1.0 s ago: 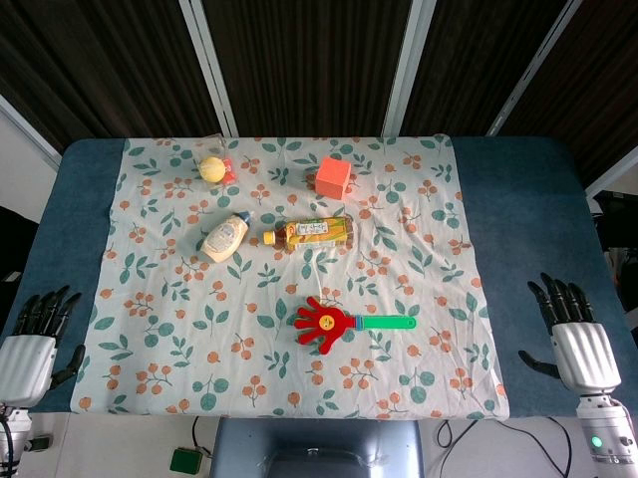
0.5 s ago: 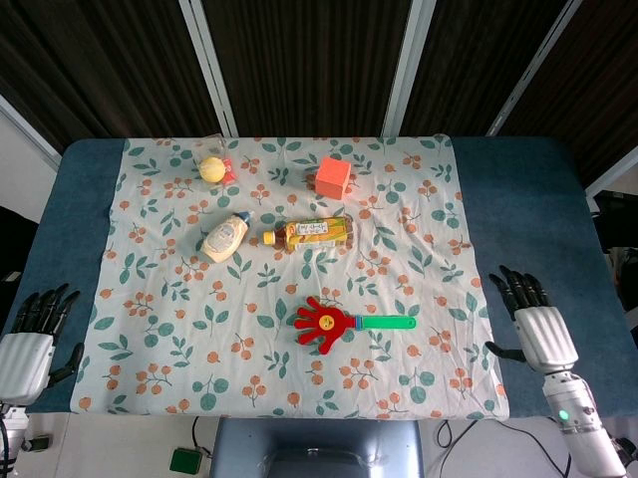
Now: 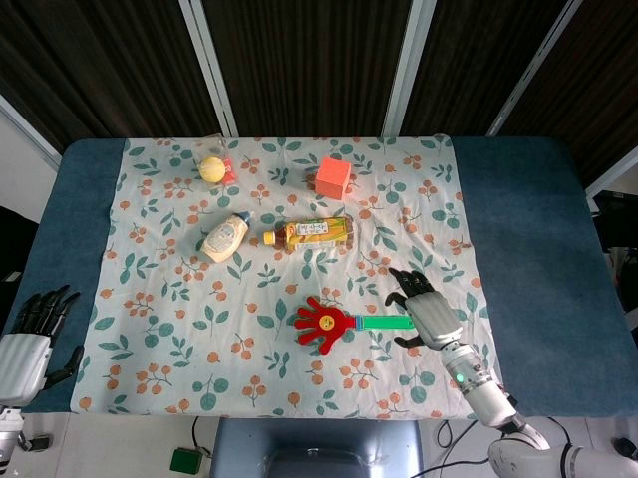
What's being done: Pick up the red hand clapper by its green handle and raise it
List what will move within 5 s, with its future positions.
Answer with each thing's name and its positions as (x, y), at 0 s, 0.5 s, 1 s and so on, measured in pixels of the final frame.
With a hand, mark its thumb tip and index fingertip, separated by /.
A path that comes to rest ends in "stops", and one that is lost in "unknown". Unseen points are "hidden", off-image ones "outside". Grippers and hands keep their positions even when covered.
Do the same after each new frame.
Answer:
red hand clapper with green handle: (348, 324) (348, 324) (348, 324) (348, 323) (345, 321) (338, 313) (333, 303) (353, 279) (341, 299) (348, 308) (377, 274)
right robot hand: (395, 339)/(386, 304) (376, 332)/(371, 310) (370, 331)/(367, 313) (368, 330)/(367, 315) (365, 328)/(364, 313) (358, 324)/(359, 308) (355, 319)/(357, 303) (375, 307)/(379, 288) (367, 317)/(370, 300) (373, 326)/(375, 307) (397, 304)/(402, 284)

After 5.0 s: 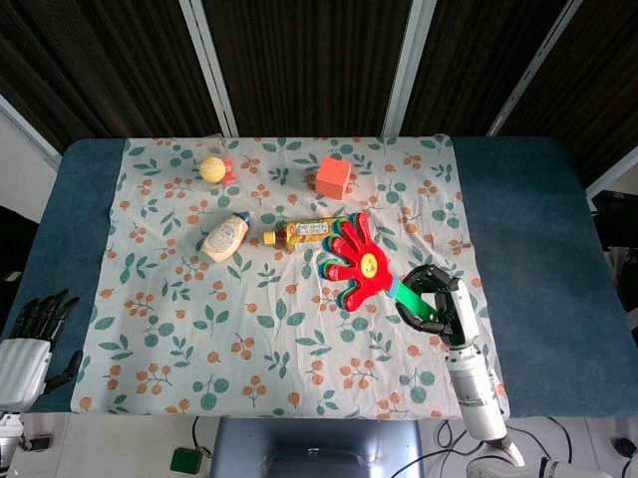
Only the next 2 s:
red hand clapper with green handle: (377, 274) (340, 310) (350, 314) stops
left robot hand: (80, 352)/(79, 298) (78, 352)/(76, 298) (81, 351)/(79, 297) (82, 352)/(81, 299) (89, 356)/(91, 304)
right robot hand: (397, 304)/(402, 284) (367, 322)/(368, 305) (371, 324)/(361, 287) (417, 329)/(414, 264) (496, 353)/(505, 286)

